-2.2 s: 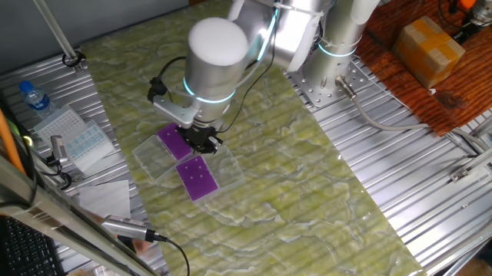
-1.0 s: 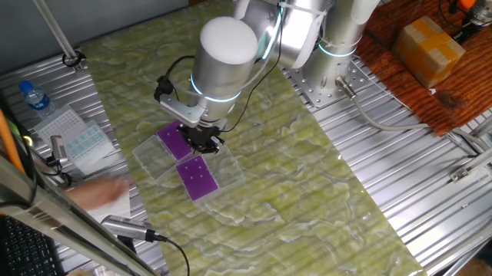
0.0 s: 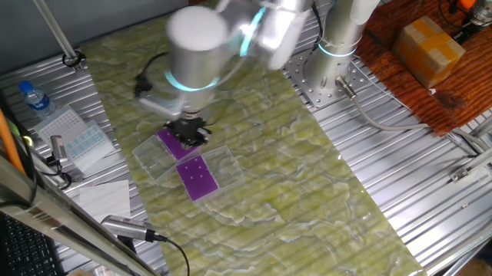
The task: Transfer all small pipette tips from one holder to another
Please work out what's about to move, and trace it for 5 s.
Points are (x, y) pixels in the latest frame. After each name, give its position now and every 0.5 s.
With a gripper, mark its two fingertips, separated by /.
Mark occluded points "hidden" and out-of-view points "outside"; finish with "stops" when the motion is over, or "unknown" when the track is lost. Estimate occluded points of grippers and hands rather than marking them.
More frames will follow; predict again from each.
gripper: (187, 147)/(187, 147) (166, 150)/(166, 150) (160, 151)/(160, 151) (160, 155)/(160, 155) (159, 159)/(159, 159) (156, 160)/(156, 160) stops

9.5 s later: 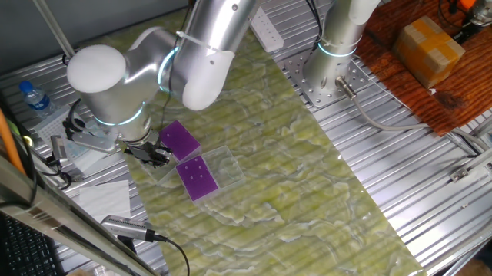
small clear pipette tip: (162, 164) (164, 169) (167, 174) (173, 181) (177, 189) (178, 192) stops
gripper: (158, 166)/(158, 166) (161, 168)/(160, 167) (169, 172)/(168, 171) (176, 179)/(175, 179) (182, 188)/(181, 188) stops

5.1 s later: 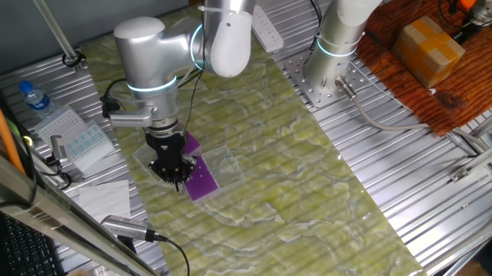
small clear pipette tip: (179, 193) (179, 193) (179, 193) (182, 194) (185, 198) (187, 200) (189, 201) stops
gripper: (181, 190)/(180, 190) (181, 190)/(181, 190) (181, 190)/(180, 190) (184, 191)/(183, 191) (187, 194)/(186, 194) (190, 198)/(189, 198) (190, 199)/(189, 199) stops

